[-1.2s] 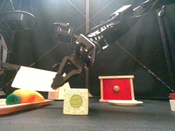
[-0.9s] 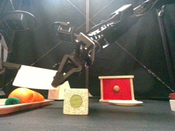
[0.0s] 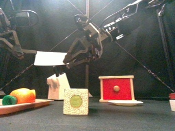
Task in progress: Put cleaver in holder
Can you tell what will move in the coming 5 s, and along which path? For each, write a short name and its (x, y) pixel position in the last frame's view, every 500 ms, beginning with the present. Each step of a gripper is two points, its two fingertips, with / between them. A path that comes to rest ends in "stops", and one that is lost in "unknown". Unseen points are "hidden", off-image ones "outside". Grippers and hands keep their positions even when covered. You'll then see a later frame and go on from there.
white cleaver with black handle: (47, 57) (48, 57) (45, 51) (43, 51) (41, 52) (40, 54) (41, 58) (42, 63) (43, 64) stops
left gripper: (22, 57)/(23, 52) (25, 54)/(28, 49) (25, 43)/(28, 39) (25, 42)/(28, 38) (25, 41)/(29, 37) (26, 43)/(30, 40) (28, 47)/(32, 44) (30, 51)/(34, 49) (32, 52)/(36, 49) stops
right gripper: (64, 62)/(68, 67) (74, 50)/(78, 56) (80, 50)/(85, 55) (82, 52)/(87, 56) (84, 53)/(89, 57) (85, 57)/(91, 60) (87, 61)/(92, 64) (89, 65)/(94, 67) (90, 66)/(95, 69) stops

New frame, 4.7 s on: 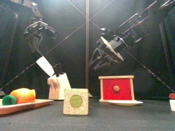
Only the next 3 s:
white cleaver with black handle: (43, 64) (43, 64) (45, 66) (47, 68) (50, 71) (52, 74) (55, 78)
left gripper: (33, 52)/(37, 50) (33, 52)/(37, 50) (35, 54)/(40, 52) (39, 56)/(43, 55) (43, 59)/(47, 58) (47, 62)/(51, 61) (48, 61)/(53, 60)

